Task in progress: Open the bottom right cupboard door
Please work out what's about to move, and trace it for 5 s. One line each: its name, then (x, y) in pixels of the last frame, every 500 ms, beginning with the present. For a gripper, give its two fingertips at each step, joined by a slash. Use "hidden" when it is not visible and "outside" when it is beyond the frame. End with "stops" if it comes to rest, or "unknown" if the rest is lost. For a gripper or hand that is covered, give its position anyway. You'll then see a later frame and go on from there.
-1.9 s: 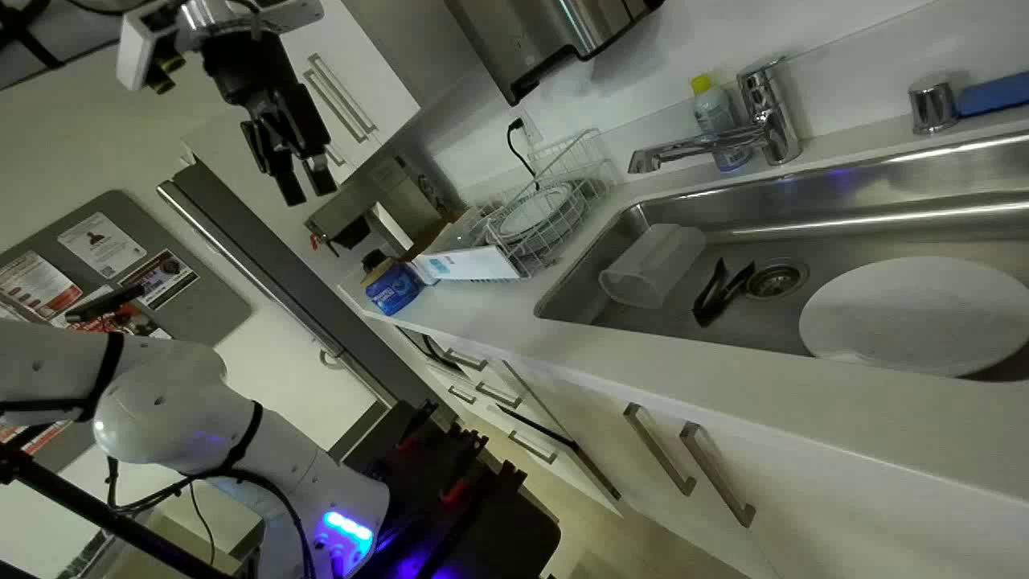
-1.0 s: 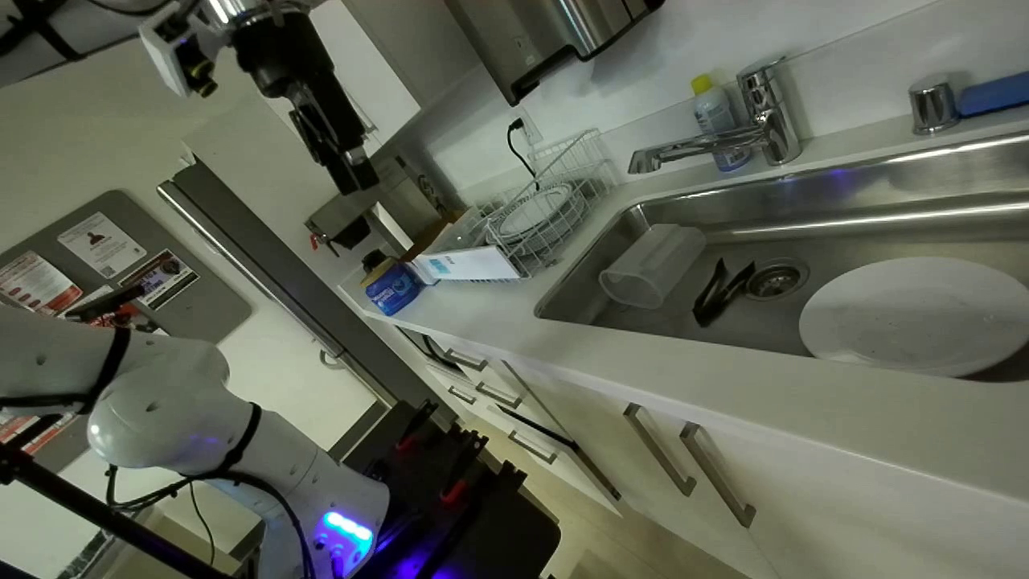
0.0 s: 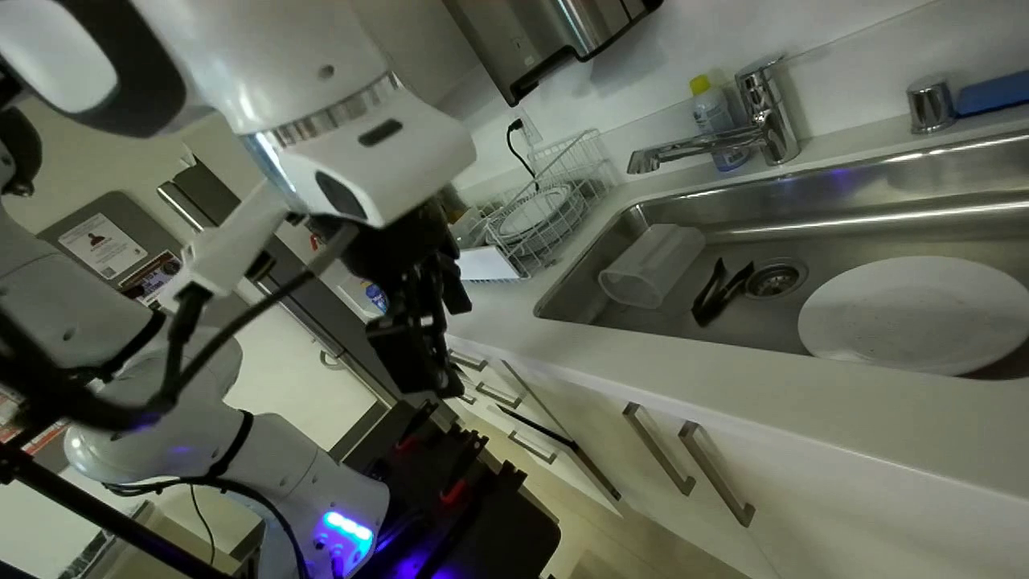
gripper: (457, 390)/(464, 314) (484, 471)/(498, 378) (500, 475)/(515, 379) (545, 530)/(569, 431) outside/(624, 514) outside/(629, 532) outside/(609, 516) outside/(641, 536) outside/(666, 546) (617, 553)/(671, 520) (628, 534)/(680, 504)

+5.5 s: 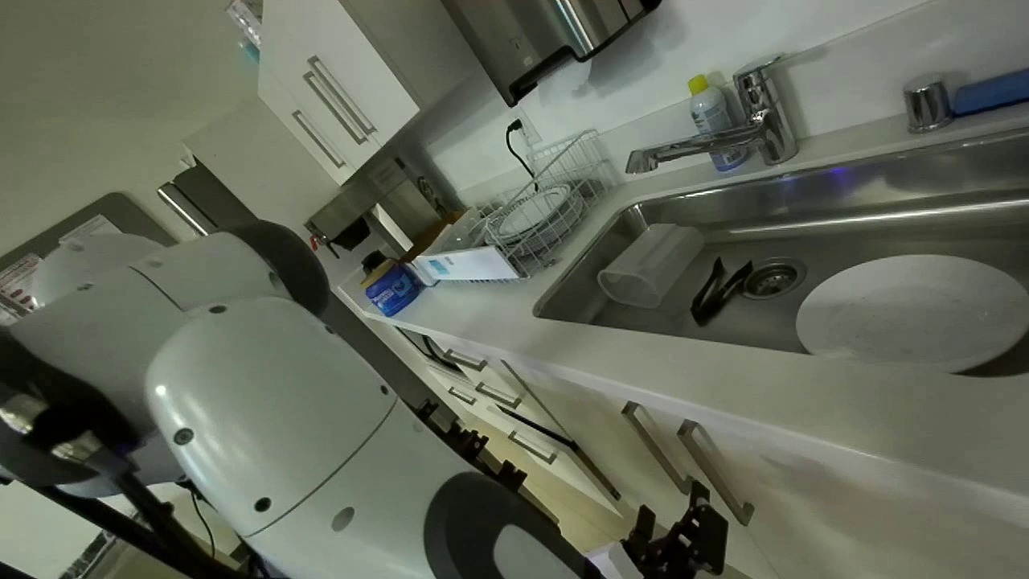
white cupboard door with metal handle: (846, 524) (846, 524) (846, 524) (846, 524) (846, 524) (845, 525) (837, 530) (828, 536) (844, 550) (941, 574) hidden
gripper: (650, 514)/(697, 491) (659, 501)/(707, 487) (665, 491)/(712, 482) (677, 468)/(727, 462) (687, 455)/(712, 453) (699, 456)/(710, 456) (694, 473)/(704, 474) (685, 510)/(695, 511) outside outside outside

